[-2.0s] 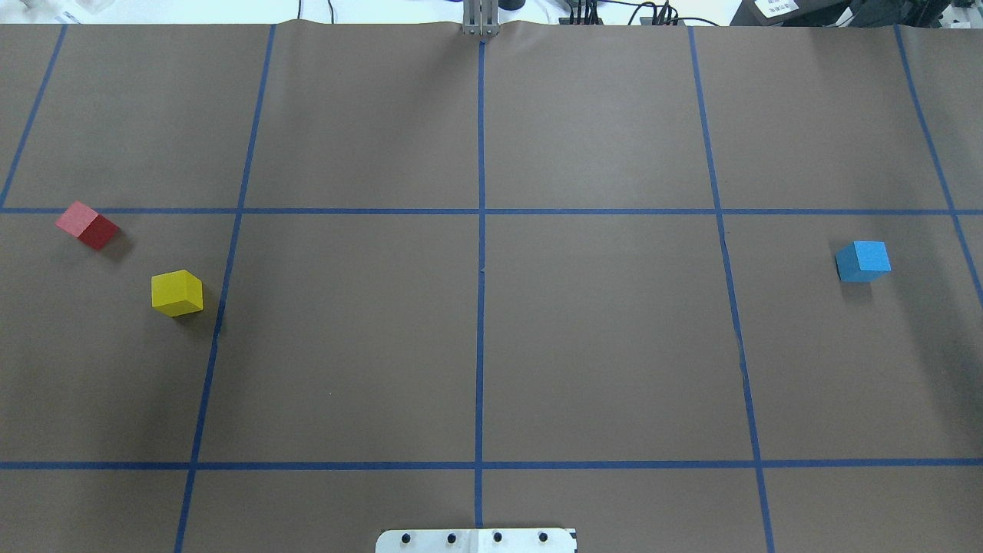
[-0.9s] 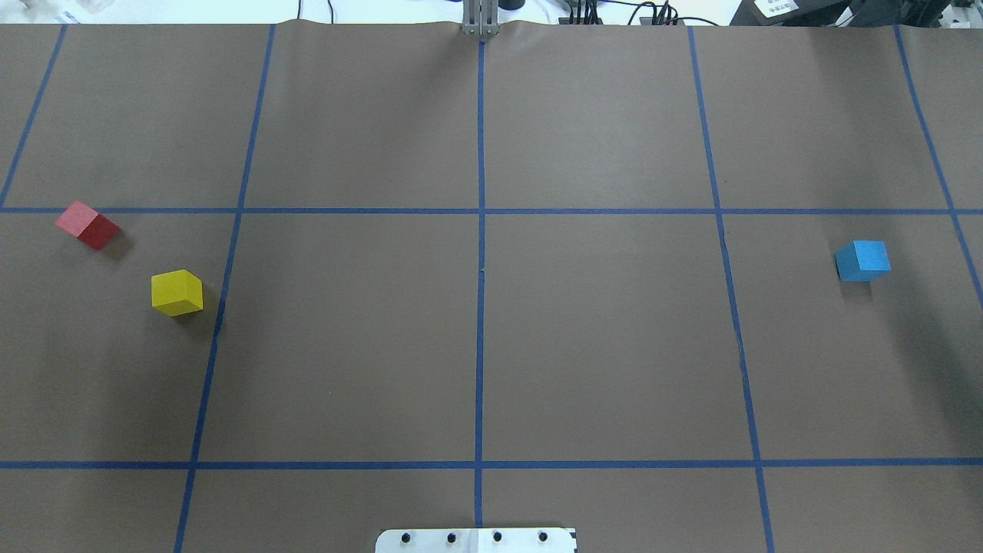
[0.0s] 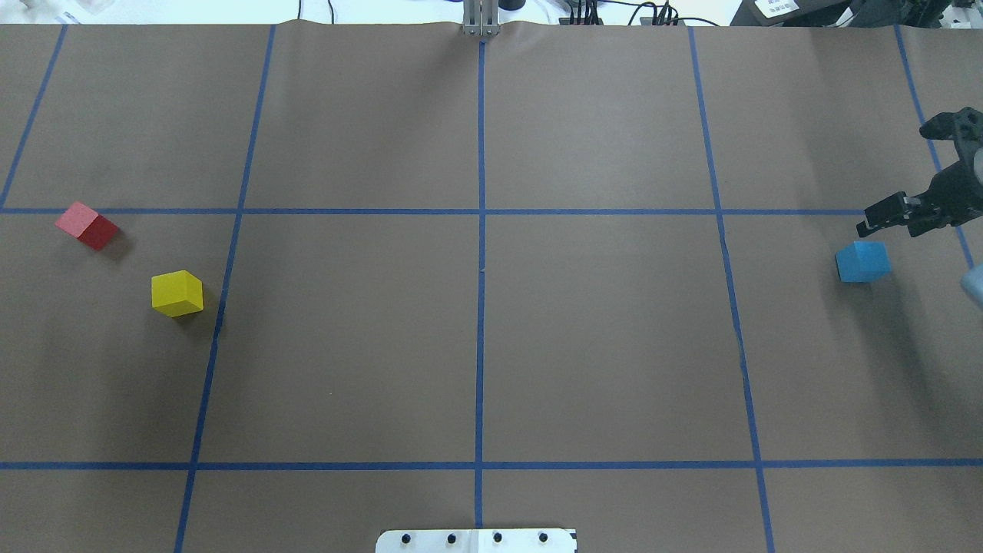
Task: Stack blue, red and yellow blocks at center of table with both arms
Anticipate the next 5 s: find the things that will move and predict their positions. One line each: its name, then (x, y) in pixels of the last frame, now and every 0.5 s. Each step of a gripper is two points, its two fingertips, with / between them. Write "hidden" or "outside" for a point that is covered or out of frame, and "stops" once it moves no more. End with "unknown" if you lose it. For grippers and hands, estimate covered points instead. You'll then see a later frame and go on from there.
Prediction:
blue block: (863, 261) (867, 265) (869, 266) (870, 263) (871, 258) (801, 217) (734, 189) hidden hidden (484, 250) (484, 250)
robot's right gripper: (864, 231)/(912, 231) (858, 264)/(908, 262) (851, 272)/(901, 269) (863, 272)/(896, 270) (867, 268)/(899, 266) (835, 230)/(867, 228) (660, 189)/(696, 184) (500, 208)/(533, 204) (471, 234)/(503, 232) (466, 246)/(498, 245) (455, 235)/(512, 233)

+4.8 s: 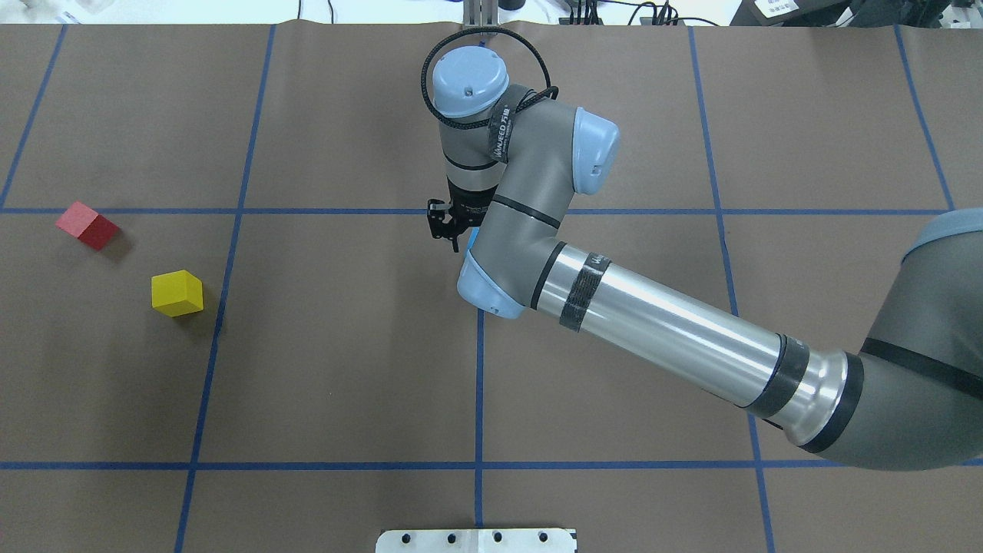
robot's left gripper: outside outside outside/(16, 197) (21, 210)/(76, 219) (67, 217)/(110, 241) (53, 217)/(92, 245) (43, 209)/(84, 235) (48, 207)/(89, 231) (51, 210)/(93, 234) stops
robot's right gripper: (458, 246)/(510, 244) (470, 199)/(530, 200) (545, 164)/(605, 166) (580, 156)/(639, 156) (612, 149)/(670, 146) (615, 148)/(673, 145) (614, 149)/(672, 145) (615, 150)/(673, 147) (625, 157)/(682, 153) stops

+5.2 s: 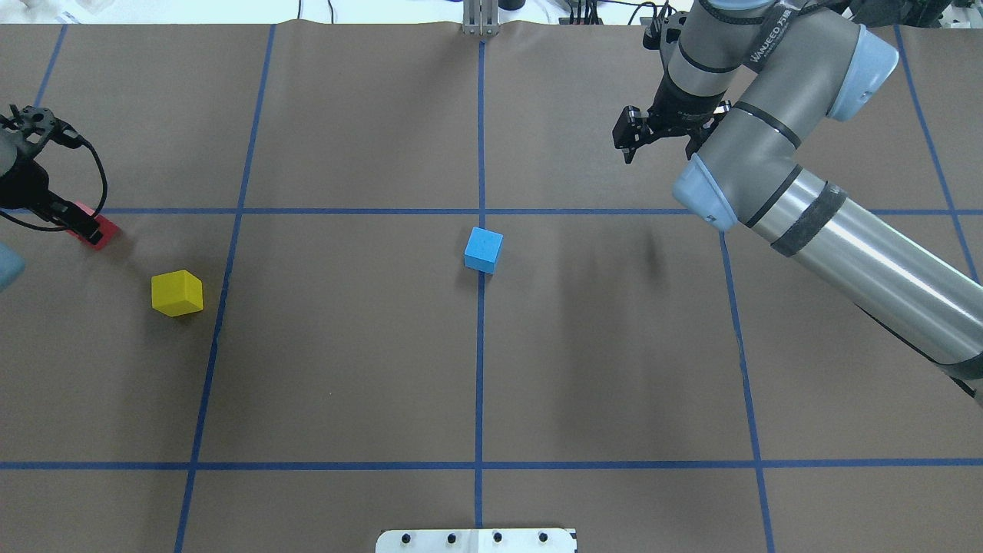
red block: (88, 226) (88, 226) (90, 226) (98, 227) (107, 217) (172, 171) (345, 194) (458, 217) (468, 227) (477, 233) (478, 237)
robot's left gripper: (55, 219)/(98, 241) (62, 227)/(104, 249) (67, 233)/(109, 255) (82, 237)/(108, 251) (97, 221)/(123, 233) (205, 183)/(239, 190) (392, 213)/(430, 215) (445, 227)/(480, 235) (457, 230)/(490, 242) (464, 237)/(495, 249) (464, 242)/(495, 254)
robot's right gripper: (631, 160)/(687, 156) (633, 161)/(690, 158) (634, 161)/(690, 158) (632, 160)/(689, 157) (633, 160)/(690, 156) (663, 150)/(721, 148) (753, 137)/(810, 134) (777, 135)/(835, 133) stops

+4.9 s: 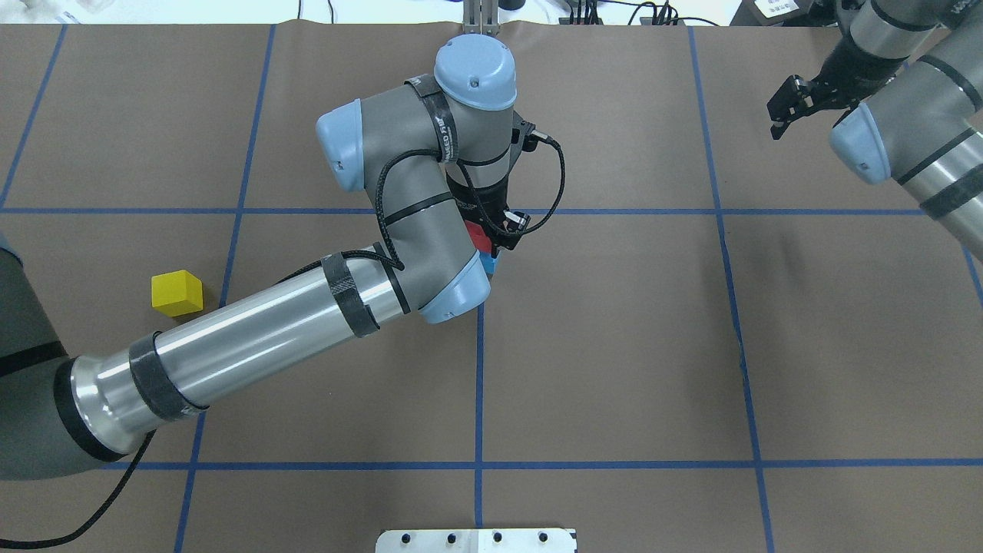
robot's left gripper: (464, 241)/(495, 254) (458, 243)/(508, 260) (455, 226)/(510, 242) (382, 194)/(444, 208) (202, 248)/(268, 255) (147, 279)/(213, 268) (150, 283)/(212, 271) (138, 288)/(200, 281) (143, 289)/(203, 282) (151, 290)/(207, 284) (157, 298)/(211, 291)

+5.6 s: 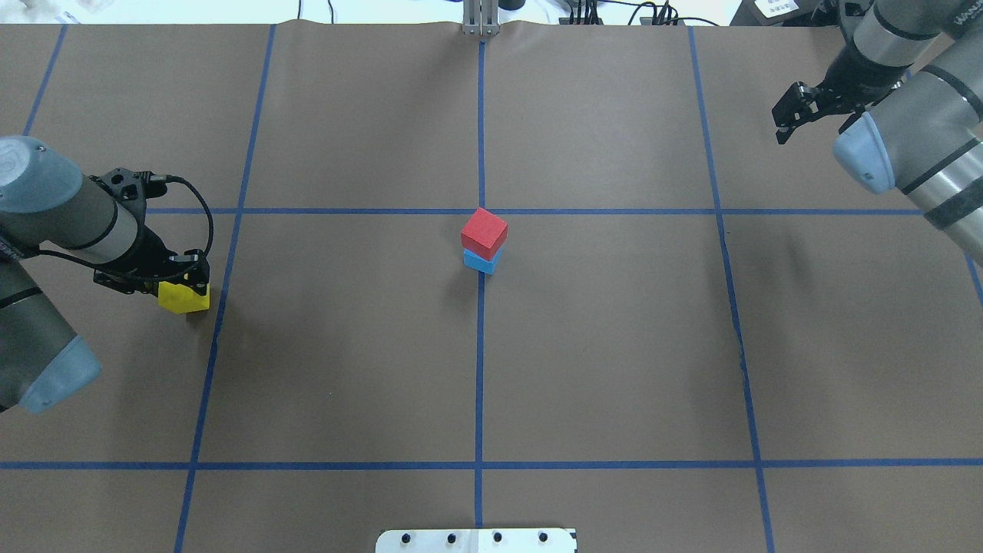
yellow block: (183, 292) (226, 267) (368, 201) (437, 177) (471, 196) hidden hidden hidden hidden (487, 217) (487, 217)
robot's left gripper: (170, 295)/(204, 291) (228, 258)/(265, 254) (363, 190)/(401, 192) (437, 166)/(471, 178) (462, 196)/(492, 215) (476, 206)/(506, 224) (473, 207)/(503, 225) (469, 209)/(498, 227) (468, 210)/(498, 228) (471, 209)/(503, 227) (461, 201)/(514, 229)

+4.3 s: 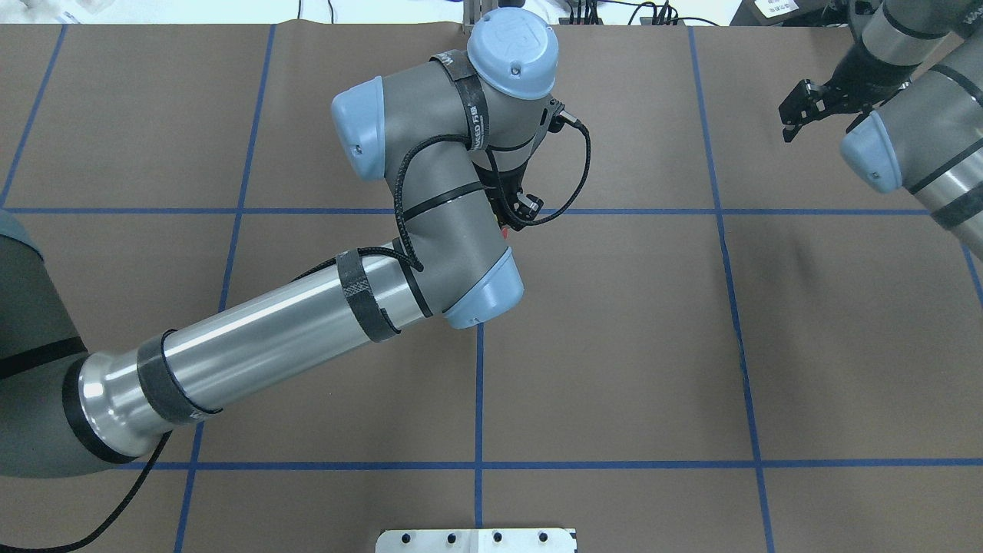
robot's left gripper: (469, 210)/(499, 228) (466, 204)/(512, 229) (460, 197)/(514, 225) (450, 181)/(513, 204) (237, 146)/(302, 162) (16, 136)/(85, 149) outside outside outside outside outside
robot's right gripper: (789, 138)/(849, 137) (789, 138)/(849, 137) (790, 136)/(849, 134) (793, 132)/(853, 130) (810, 136)/(870, 135) (842, 160)/(900, 156) (912, 169)/(970, 167) (971, 170)/outside outside outside outside

